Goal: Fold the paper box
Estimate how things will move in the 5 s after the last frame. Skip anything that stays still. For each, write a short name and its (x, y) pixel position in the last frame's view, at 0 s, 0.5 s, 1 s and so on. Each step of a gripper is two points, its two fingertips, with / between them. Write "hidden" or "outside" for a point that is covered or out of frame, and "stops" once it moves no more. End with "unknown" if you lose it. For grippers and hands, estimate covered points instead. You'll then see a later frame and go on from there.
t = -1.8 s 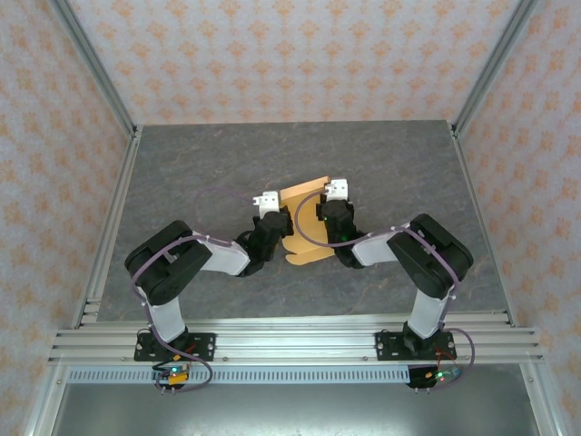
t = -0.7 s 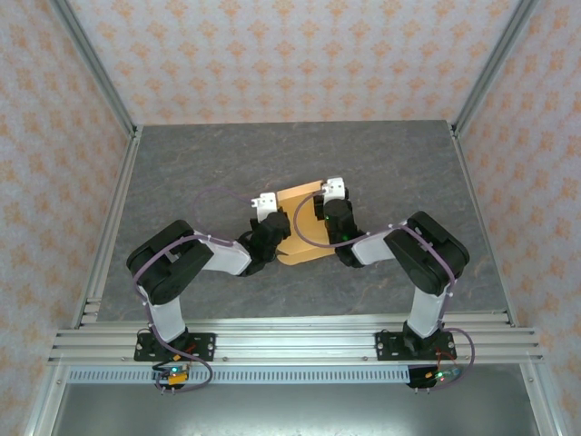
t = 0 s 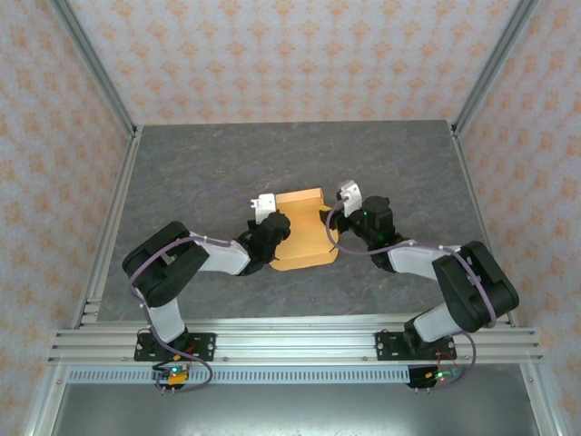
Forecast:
orange paper box: (304, 229) (301, 228) (302, 226) (301, 226) (301, 226) (302, 224) (304, 220) (305, 220) (303, 224) (301, 221) (299, 218)
robot's right gripper: (322, 206)/(338, 196) (318, 207)/(334, 197) (315, 191)/(328, 187) (311, 184)/(328, 180) (304, 194)/(322, 186) (312, 188)/(325, 183) (313, 181)/(324, 179) (319, 183)/(326, 182) (309, 200)/(327, 190) (340, 176)/(363, 187) (341, 217)/(350, 242)

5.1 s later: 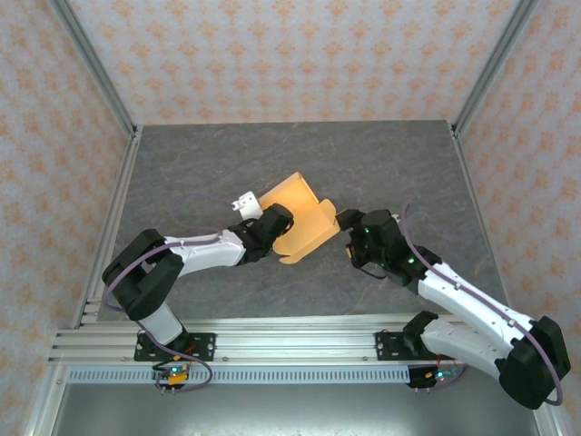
orange paper box: (299, 218) (300, 217) (306, 205) (314, 205) (318, 219) (317, 226) (310, 223) (303, 219) (301, 224) (302, 223) (302, 211)
robot's left gripper: (263, 215)/(264, 215) (266, 214)/(266, 214) (265, 230)/(284, 216) (224, 214)/(248, 199) (228, 223)/(255, 211) (254, 229)/(277, 221) (268, 228)/(289, 221) (266, 229)/(284, 223) (277, 224)/(287, 223) (277, 226)/(285, 224) (275, 214)/(282, 210)
robot's right gripper: (339, 219)/(347, 244) (322, 226)/(325, 237) (331, 220)/(331, 221) (337, 206)/(338, 206) (341, 203)/(341, 203) (324, 204)/(324, 203) (329, 184)/(329, 184) (329, 192)/(330, 191) (328, 198)/(328, 198) (324, 203)/(332, 188) (340, 197)/(370, 189)

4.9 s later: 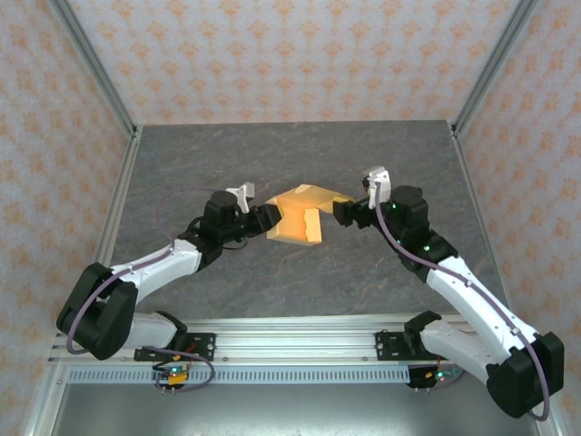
orange paper box: (302, 212) (301, 210) (302, 205) (306, 197) (308, 195) (313, 197) (320, 201) (319, 197) (318, 195) (315, 193) (308, 190)
robot's left gripper: (275, 216)/(282, 213) (272, 215)/(279, 211) (273, 214)/(280, 208) (275, 209)/(282, 205) (278, 208)/(286, 205) (285, 211)/(295, 210) (289, 212)/(298, 211) (289, 209)/(298, 209) (288, 207)/(297, 207) (285, 207)/(294, 206) (283, 204)/(292, 204)
robot's right gripper: (336, 198)/(363, 186) (328, 218)/(341, 218) (315, 227)/(329, 228) (314, 218)/(326, 220) (309, 218)/(317, 220) (312, 217)/(318, 218) (318, 222)/(332, 225) (323, 210)/(335, 214) (322, 208)/(328, 210) (310, 207)/(315, 209) (322, 206)/(335, 210)

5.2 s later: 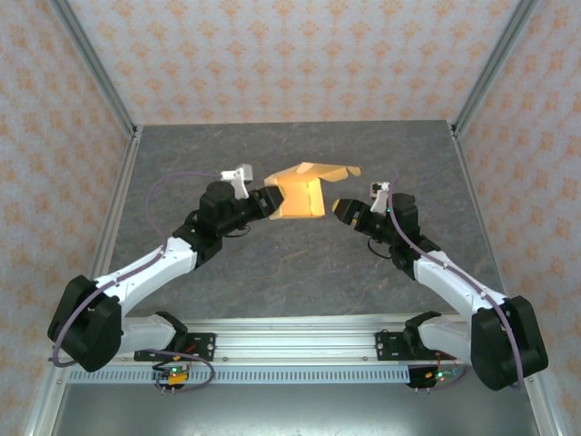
orange paper box: (303, 188) (316, 174) (317, 165) stops
robot's left gripper: (276, 194)/(284, 192) (289, 193)/(293, 186) (295, 188)/(295, 178) (300, 189)/(301, 180) stops
robot's right gripper: (334, 205)/(346, 210) (347, 188)/(343, 205) (351, 174)/(342, 190) (348, 175)/(341, 188) (344, 179)/(341, 189) (352, 172)/(346, 193) (348, 176)/(345, 187) (345, 175)/(344, 191) (354, 168)/(352, 188) (352, 168)/(349, 180) (347, 171)/(345, 185)

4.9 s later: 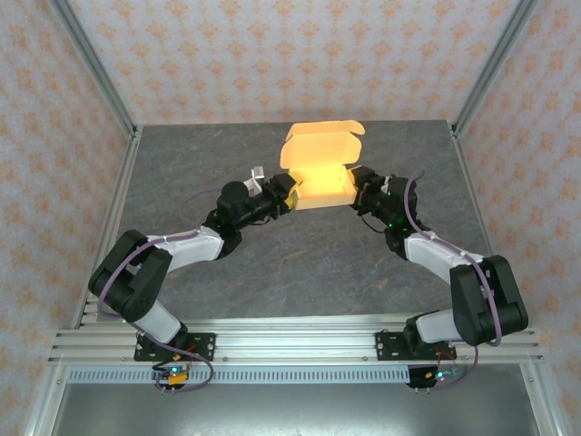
orange paper box: (321, 163) (321, 164) (321, 163) (321, 163) (322, 167) (323, 171) (321, 175) (322, 199) (327, 210) (325, 199) (330, 191)
robot's left gripper: (301, 190)/(301, 181) (301, 190)/(301, 180) (301, 189)/(301, 180) (301, 189)/(301, 180) (300, 192)/(301, 183) (301, 194)/(301, 185) (299, 195)/(300, 186) (298, 204)/(305, 203) (302, 211)/(309, 211) (298, 205)/(304, 202) (298, 202)/(306, 201)
robot's right gripper: (349, 171)/(346, 183) (347, 170)/(345, 186) (351, 165)/(348, 183) (348, 169)/(346, 182) (344, 177)/(345, 187) (347, 180)/(351, 193) (356, 179)/(363, 194) (362, 191)/(380, 199) (365, 204)/(388, 205) (355, 215)/(370, 214) (340, 207)/(355, 207)

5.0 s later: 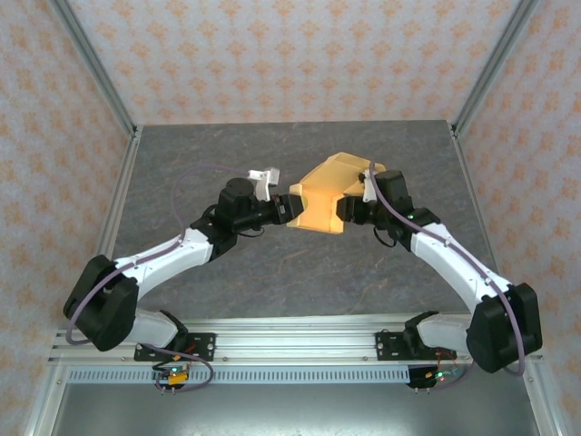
orange paper box: (330, 191) (325, 186) (327, 183) (327, 179) (327, 180) (330, 185) (333, 188) (333, 188) (332, 187) (330, 183) (328, 177)
robot's left gripper: (298, 202)/(306, 201) (294, 198)/(302, 198) (294, 197)/(302, 196) (295, 196)/(302, 195) (294, 195)/(302, 194) (299, 197)/(307, 195) (301, 196)/(309, 194) (301, 195)/(309, 194) (299, 196)/(307, 194) (297, 195)/(306, 194) (295, 187)/(300, 182)
robot's right gripper: (340, 207)/(355, 207) (336, 206)/(350, 207) (331, 201)/(342, 202) (330, 198)/(339, 199) (329, 197)/(335, 198) (333, 198)/(347, 200) (339, 193)/(354, 196) (341, 213)/(353, 214) (331, 214)/(337, 215) (329, 210)/(341, 212) (349, 199)/(358, 208)

